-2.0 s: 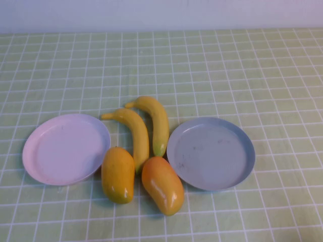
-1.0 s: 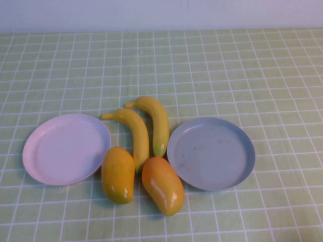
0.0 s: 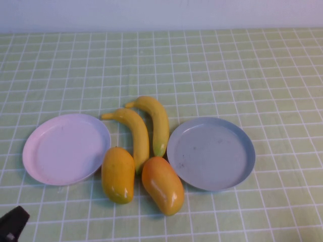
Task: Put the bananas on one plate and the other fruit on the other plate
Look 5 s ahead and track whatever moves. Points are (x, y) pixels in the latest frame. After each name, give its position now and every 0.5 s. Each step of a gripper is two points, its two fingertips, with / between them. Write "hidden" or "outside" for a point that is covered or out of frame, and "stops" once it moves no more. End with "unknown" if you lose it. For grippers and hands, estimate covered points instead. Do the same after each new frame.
yellow mango with green tip: (118, 175) (118, 175) (118, 175) (118, 175) (118, 175) (101, 164) (85, 153) (70, 147) (59, 147) (55, 148) (55, 148)
robot's left gripper: (19, 215)/(19, 215) (48, 181)/(48, 181) (115, 171)/(115, 171) (104, 161)/(135, 171) (103, 165)/(135, 174) (107, 166)/(135, 174) (105, 152)/(131, 159) (39, 131)/(65, 136) (41, 136)/(67, 144) (44, 126)/(77, 129) (142, 149)/(175, 161)

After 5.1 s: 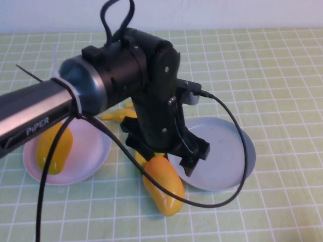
orange mango: (164, 186) (164, 186) (164, 186) (164, 186) (164, 186) (164, 186) (161, 189) (127, 172) (84, 142) (85, 143) (88, 144)
robot's left gripper: (152, 156)/(187, 169) (154, 150)/(190, 163) (157, 149)/(193, 162) (160, 172)/(195, 185) (148, 171)/(185, 172) (145, 181)/(181, 182) (148, 182)/(178, 187) (127, 159)/(158, 168) (68, 131)/(98, 134) (69, 133)/(100, 137) (69, 130)/(102, 135)

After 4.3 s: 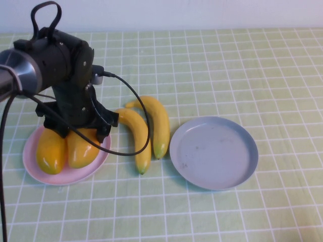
orange mango: (84, 143) (87, 143) (90, 144) stops
robot's left gripper: (69, 133)/(100, 138) (70, 130)/(102, 135) (74, 123)/(99, 129) (74, 116)/(74, 116) (43, 148)/(43, 148) (59, 136)/(59, 136) outside outside outside stops

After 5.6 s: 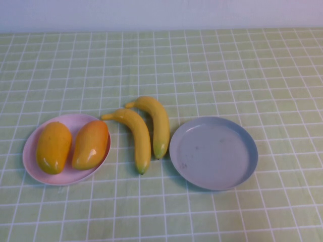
yellow banana: (157, 121) (157, 121) (157, 121) (157, 121) (176, 114) (194, 107) (223, 109) (240, 146) (245, 149) (243, 150) (241, 148)
grey plate: (213, 153) (213, 153) (213, 153) (213, 153) (217, 153) (220, 154) stops
robot's right gripper: outside (321, 158)/(321, 158) (200, 128)/(202, 127) (154, 107)/(170, 101) (155, 115)/(169, 108) (154, 89)/(166, 84) (215, 100)/(230, 95) (234, 138)/(249, 135) (237, 142)/(253, 138) (219, 124)/(239, 120) (136, 125)/(154, 117)

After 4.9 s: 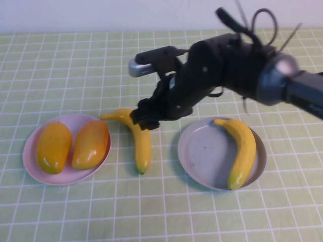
yellow mango with green tip: (53, 148) (53, 148) (44, 155) (33, 157) (29, 158) stops
orange mango: (91, 145) (91, 145) (81, 156) stops
yellow banana: (137, 134) (137, 134) (149, 135) (197, 135) (215, 144) (213, 150) stops
pink plate: (67, 149) (67, 149) (59, 157) stops
robot's right gripper: (144, 124)/(163, 117) (131, 137)/(149, 129) (134, 131)/(147, 126) (198, 115)/(214, 113) (210, 147)/(225, 148) (208, 140)/(232, 141) (268, 140)/(268, 140) outside outside outside outside

